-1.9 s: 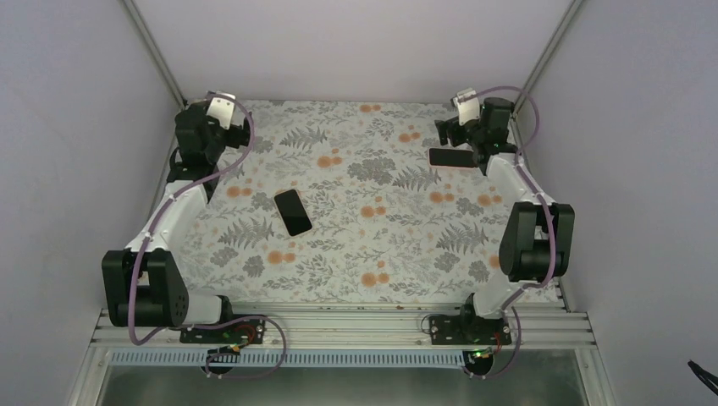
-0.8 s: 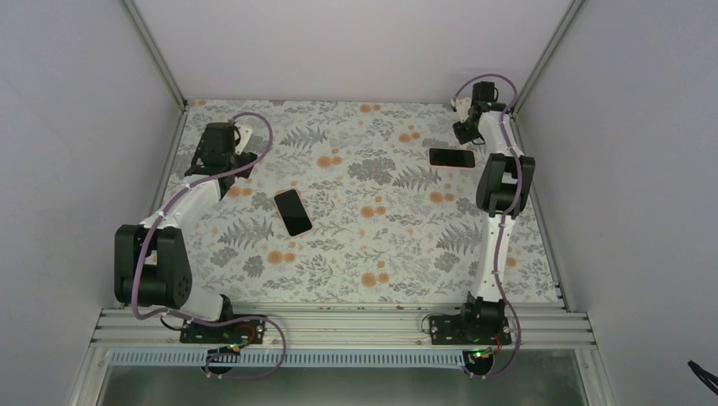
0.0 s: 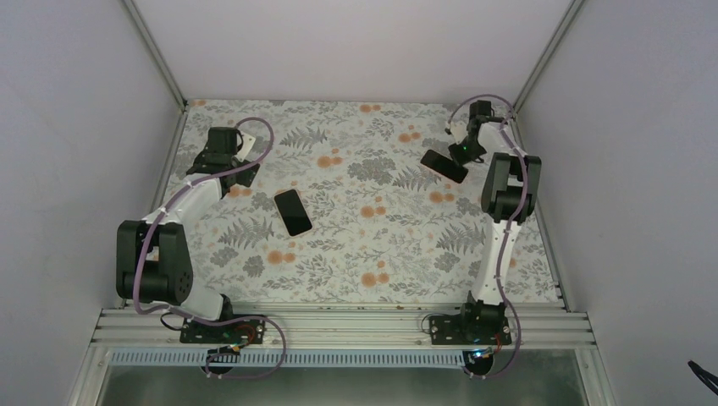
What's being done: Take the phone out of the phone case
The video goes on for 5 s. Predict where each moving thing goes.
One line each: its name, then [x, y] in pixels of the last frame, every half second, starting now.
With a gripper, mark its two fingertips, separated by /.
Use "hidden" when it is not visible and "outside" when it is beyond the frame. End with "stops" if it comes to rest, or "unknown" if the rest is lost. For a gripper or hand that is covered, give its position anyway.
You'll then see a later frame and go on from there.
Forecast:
black phone: [444, 166] [433, 171] [430, 173] [430, 173] [434, 174] [435, 173] [392, 173] [353, 176] [327, 181] [322, 182] [319, 177]
pink phone case: [444, 166] [433, 171] [430, 173] [430, 173] [434, 174] [435, 173] [392, 173] [353, 176] [327, 181] [322, 182] [319, 177]
robot's left gripper: [217, 151]/[248, 167] [216, 154]/[248, 171] [216, 156]/[248, 172] [217, 160]/[249, 175] [218, 162]/[250, 177] [227, 157]/[258, 172] [277, 145]/[298, 161] [302, 162]/[317, 166] [308, 170]/[319, 169] [314, 171]/[317, 170] [314, 170]/[315, 170]
robot's right gripper: [457, 161]/[458, 160] [439, 172]/[467, 168] [408, 173]/[436, 162] [416, 179]/[445, 166] [423, 181]/[453, 173] [425, 181]/[446, 175] [401, 184]/[421, 170] [344, 188]/[358, 165] [325, 188]/[339, 163] [320, 191]/[332, 166] [324, 194]/[339, 162]

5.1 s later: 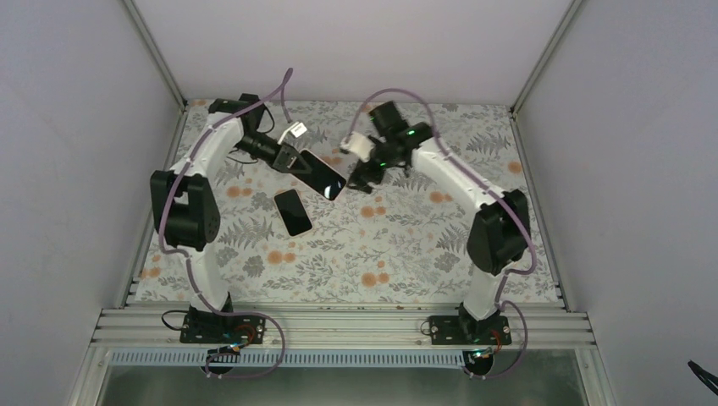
black phone: [319, 175] [306, 184] [312, 187] [311, 186] [313, 192] [319, 203] [317, 202] [317, 201] [315, 199] [314, 197] [314, 192]
pink phone case: [319, 175] [306, 184] [312, 187] [311, 186] [313, 192] [319, 203] [317, 202] [317, 201] [315, 199] [314, 197] [314, 192]
robot's left gripper: [310, 170]/[311, 171] [297, 179]/[297, 181] [304, 183]/[305, 186] [305, 184]/[305, 186] [306, 187]/[306, 190] [312, 198]/[311, 201] [310, 197]/[310, 199] [308, 195]/[308, 197] [308, 194]/[308, 197] stops
robot's right gripper: [346, 188]/[359, 159] [356, 205]/[360, 177] [341, 203]/[344, 178] [341, 203]/[344, 180] [342, 193]/[345, 171] [353, 191]/[358, 168] [351, 213]/[352, 189] [350, 212]/[350, 189] [347, 212]/[348, 191] [346, 207]/[347, 187] [345, 200]/[348, 178]

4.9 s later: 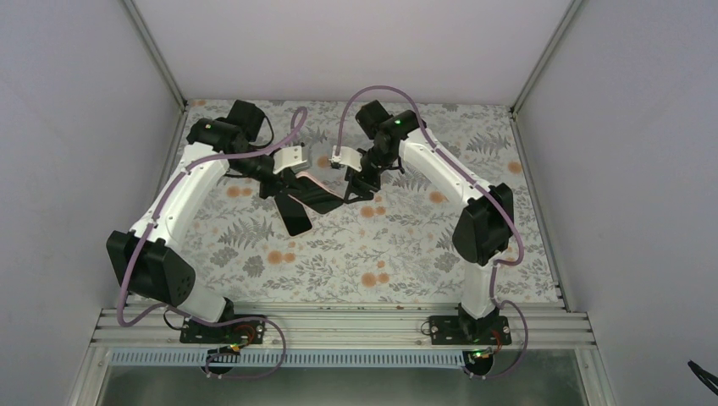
black phone: [314, 193] [315, 189] [320, 184] [316, 176] [316, 171] [316, 172] [309, 178] [306, 175] [318, 160] [332, 117] [337, 98]
pink phone case: [314, 193] [315, 189] [320, 184] [316, 176] [316, 171] [316, 172] [309, 178] [306, 175] [318, 160] [332, 117] [337, 98]
robot's left gripper: [307, 189]/[307, 192] [308, 188]/[308, 190] [313, 179]/[313, 182] [307, 166]/[307, 168] [308, 164]/[308, 166] [310, 166]/[310, 169] [315, 165]/[315, 173] [315, 143]/[316, 169] [288, 114]/[300, 153] [306, 125]/[328, 157] [332, 110]/[356, 138]
robot's right gripper: [346, 201]/[348, 180] [344, 196]/[349, 173] [338, 194]/[341, 169] [332, 188]/[332, 162] [324, 176]/[327, 153] [324, 178]/[326, 160] [319, 181]/[320, 175] [314, 174]/[314, 173] [328, 158]/[328, 156] [344, 119]/[346, 118] [347, 104]/[349, 103]

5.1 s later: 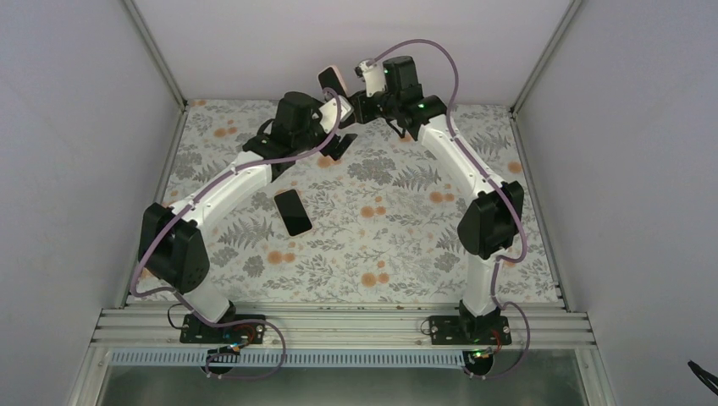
black phone: [338, 96] [337, 96] [335, 92] [331, 81] [324, 81] [320, 81] [322, 85] [318, 93] [272, 121] [233, 164] [229, 199]
pink phone case: [338, 96] [337, 96] [335, 92] [332, 81] [325, 81] [322, 81] [325, 85] [332, 91] [355, 138] [366, 181] [372, 195]
robot's left gripper: [331, 109]/[356, 136] [330, 99]/[356, 122] [327, 105]/[346, 118] [320, 100]/[336, 108] [315, 95]/[329, 101] [316, 95]/[325, 98] [322, 99]/[325, 100] [316, 102]/[318, 103] [278, 122]/[280, 123] [235, 181]/[237, 182] [229, 209]/[230, 210]
robot's right gripper: [347, 102]/[349, 101] [346, 103]/[348, 102] [344, 100]/[346, 99] [339, 93]/[341, 92] [331, 95]/[332, 94] [328, 95]/[329, 95] [329, 98]/[330, 97] [343, 101]/[345, 101] [370, 139]/[371, 138] [378, 196]/[379, 195] [383, 200]/[384, 200]

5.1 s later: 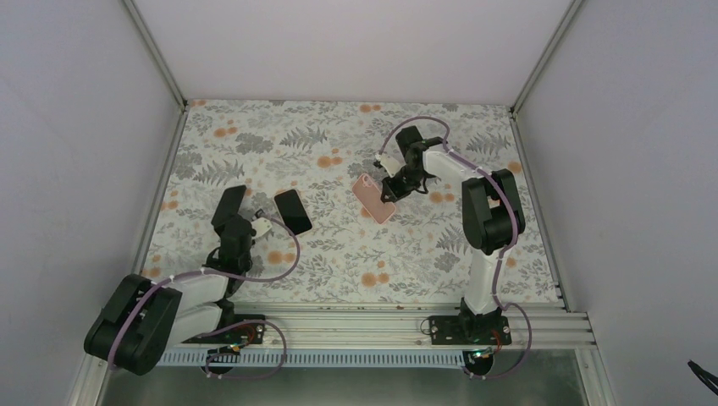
black phone in cream case: [293, 212] [293, 212] [293, 212] [293, 212] [293, 212] [293, 212] [294, 213] [306, 219] [322, 229] [325, 238] [325, 238]
robot's left gripper: [231, 211]/[232, 213] [236, 219]/[242, 232] [245, 192]/[263, 223] [219, 164]/[248, 190] [188, 161]/[224, 179] [185, 162]/[221, 179] [184, 162]/[220, 178] [183, 164]/[219, 179] [188, 163]/[223, 178] [186, 159]/[223, 175] [191, 163]/[227, 179]
robot's right gripper: [383, 200]/[385, 200] [393, 202]/[405, 195] [382, 197]/[406, 178] [319, 199]/[337, 172] [285, 220]/[297, 189] [279, 218]/[291, 187] [278, 207]/[288, 176] [285, 203]/[295, 173] [322, 212]/[333, 181] [335, 233]/[343, 200] [336, 256]/[340, 224]

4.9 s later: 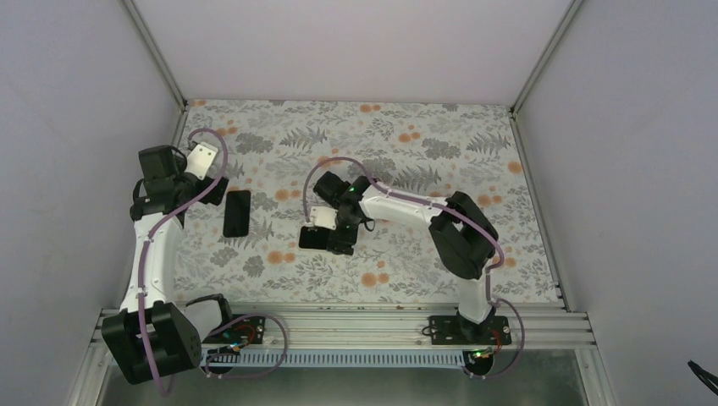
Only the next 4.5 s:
black phone in cream case: [325, 238] [325, 240] [325, 239] [326, 236] [319, 214] [298, 184] [281, 177] [280, 181] [278, 189] [280, 199]
robot's left gripper: [191, 163]/[226, 179] [194, 163]/[228, 180] [197, 166]/[230, 182] [203, 175]/[234, 192] [245, 179]/[265, 193] [264, 183]/[277, 188] [271, 182]/[276, 183] [274, 184]/[275, 185] [264, 192]/[265, 194] [269, 205]/[270, 207]
robot's right gripper: [336, 254]/[341, 221] [335, 257]/[337, 226] [333, 255]/[334, 223] [334, 248]/[335, 225] [328, 226]/[331, 201] [303, 197]/[308, 170] [292, 194]/[297, 167] [289, 202]/[295, 166] [317, 214]/[321, 184] [311, 210]/[314, 182]

